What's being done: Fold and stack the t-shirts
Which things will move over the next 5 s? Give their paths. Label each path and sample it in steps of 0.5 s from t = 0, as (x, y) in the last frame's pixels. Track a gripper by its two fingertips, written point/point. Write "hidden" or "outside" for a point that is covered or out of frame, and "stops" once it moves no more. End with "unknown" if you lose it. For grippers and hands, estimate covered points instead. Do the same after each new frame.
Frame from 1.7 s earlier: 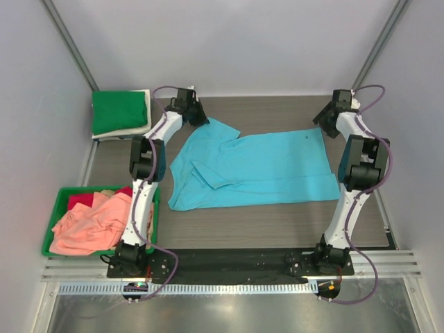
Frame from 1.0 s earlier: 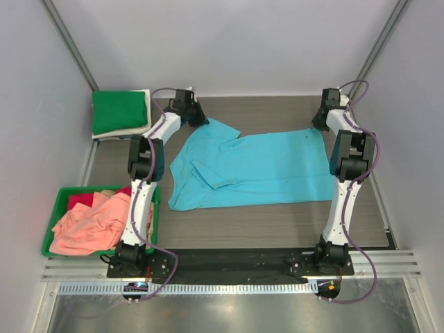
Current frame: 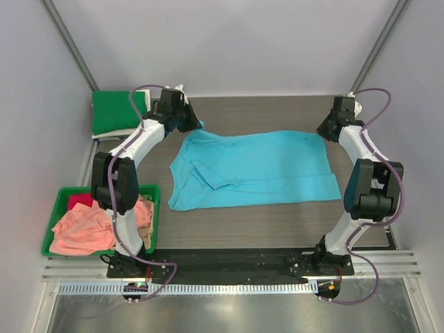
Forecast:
turquoise t-shirt: (252, 170) (252, 178) (254, 182) (255, 183) (255, 183) (254, 184) (248, 183) (243, 198) (241, 200) (241, 199) (249, 171)
robot's left gripper: (202, 126)/(202, 126) (193, 149)/(193, 149) (187, 164)/(187, 164) (177, 175)/(186, 173) (172, 181)/(185, 177) (195, 193)/(209, 188) (219, 161)/(231, 154) (232, 137)/(246, 134) (206, 139)/(223, 134) (194, 135)/(211, 128) (193, 134)/(210, 127)
robot's right gripper: (320, 134)/(320, 134) (332, 148)/(332, 148) (332, 160)/(332, 160) (329, 161)/(335, 170) (304, 147)/(316, 159) (278, 161)/(291, 168) (251, 189)/(264, 195) (224, 193)/(241, 197) (236, 148)/(252, 150) (230, 148)/(245, 148) (242, 117)/(257, 121)

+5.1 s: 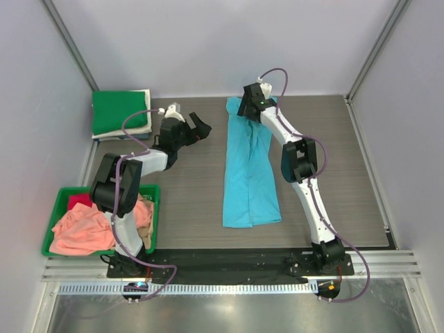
turquoise t-shirt: (250, 165) (249, 163) (249, 163) (249, 163) (249, 163) (249, 163) (248, 163) (248, 162) (248, 156) (248, 147) (248, 145)
robot's left gripper: (194, 134)/(210, 127) (199, 140)/(216, 135) (208, 193)/(228, 190) (213, 204)/(233, 200) (219, 212)/(236, 208) (222, 222)/(237, 218) (227, 219)/(227, 219) (221, 229)/(221, 229) (223, 183)/(223, 183) (221, 146)/(221, 146) (222, 136)/(229, 135)
robot's right gripper: (241, 116)/(257, 120) (239, 120)/(258, 122) (264, 164)/(285, 169) (274, 183)/(294, 189) (274, 203)/(287, 209) (275, 216)/(275, 216) (277, 211)/(277, 211) (275, 228)/(276, 228) (269, 189)/(270, 190) (268, 157)/(269, 157) (266, 147)/(273, 151)

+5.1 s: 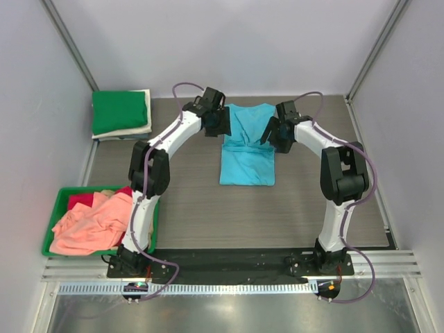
turquoise t-shirt: (248, 145) (248, 145) (248, 145) (248, 145) (249, 140) (248, 143) (243, 167) (241, 173) stops
robot's left gripper: (219, 136)/(231, 134) (199, 172)/(216, 167) (213, 182)/(226, 177) (222, 181)/(230, 178) (229, 175)/(229, 174) (222, 167)/(222, 167) (222, 198)/(222, 198) (203, 216)/(219, 211) (202, 189)/(219, 185) (209, 179)/(220, 176) (218, 172)/(218, 172)
robot's right gripper: (263, 144)/(276, 151) (274, 170)/(286, 176) (267, 182)/(276, 187) (269, 181)/(272, 183) (274, 177)/(274, 177) (282, 163)/(282, 163) (273, 192)/(274, 192) (261, 216)/(275, 220) (262, 189)/(277, 194) (263, 179)/(272, 183) (267, 179)/(267, 179)

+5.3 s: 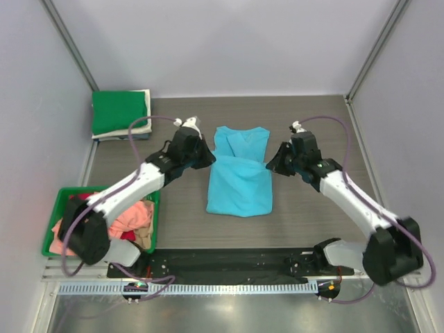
turquoise t-shirt: (240, 173) (238, 189) (238, 201) (238, 201) (238, 201) (239, 195) (245, 159) stops
robot's left gripper: (215, 159)/(215, 159) (198, 229)/(202, 230) (194, 205)/(216, 208) (199, 161)/(217, 156) (213, 140)/(222, 135) (218, 133)/(218, 133) (201, 110)/(201, 110) (203, 116)/(215, 109) (207, 134)/(227, 129) (230, 174)/(251, 175) (238, 196)/(253, 197)
robot's right gripper: (268, 167)/(268, 167) (273, 217)/(283, 217) (254, 182)/(273, 187) (235, 132)/(249, 134) (234, 132)/(241, 133) (243, 135)/(243, 135) (313, 109)/(313, 109) (296, 103)/(309, 109) (293, 122)/(307, 130) (291, 129)/(304, 138) (294, 125)/(306, 134)

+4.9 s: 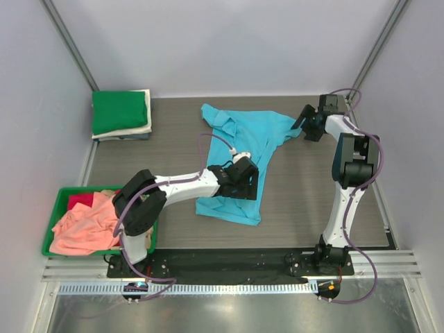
turquoise t-shirt: (243, 161) (246, 161) (250, 160) (249, 160) (249, 160) (248, 160) (248, 160) (248, 160) (248, 160) (262, 145) (287, 171)
robot's left gripper: (236, 194)/(254, 195) (239, 201)/(239, 201) (210, 193)/(226, 199) (239, 203)/(247, 206) (235, 201)/(243, 203) (230, 198)/(237, 200) (227, 195)/(236, 198) (228, 198)/(234, 199) (231, 198)/(231, 198) (207, 146)/(207, 146) (155, 128)/(155, 128)
robot's right gripper: (293, 128)/(305, 137) (299, 123)/(299, 123) (323, 151)/(323, 151) (317, 153)/(317, 153) (312, 151)/(312, 151) (309, 151)/(309, 151) (307, 152)/(307, 152) (307, 153)/(307, 153) (306, 153)/(306, 153) (336, 100)/(336, 100) (417, 88)/(417, 88)

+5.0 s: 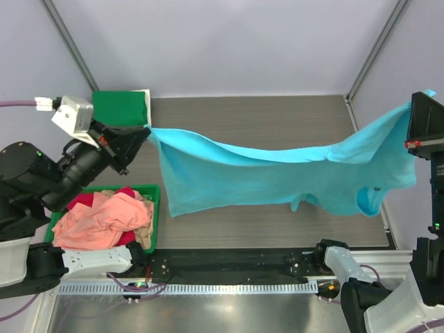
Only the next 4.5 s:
turquoise t-shirt: (288, 171) (276, 162) (266, 153) (261, 148) stops
robot's left gripper: (154, 128)/(155, 128) (178, 92)/(178, 92) (173, 120)/(195, 119) (179, 177)/(201, 174) (177, 183)/(199, 177) (190, 182)/(190, 182) stops
robot's right gripper: (417, 88)/(417, 88) (346, 52)/(347, 53) (313, 109)/(331, 120) (292, 114)/(305, 122) (289, 114)/(300, 120) (295, 119)/(295, 119) (297, 118)/(305, 123) (293, 121)/(301, 127) (291, 121)/(299, 127) (293, 125)/(295, 126)

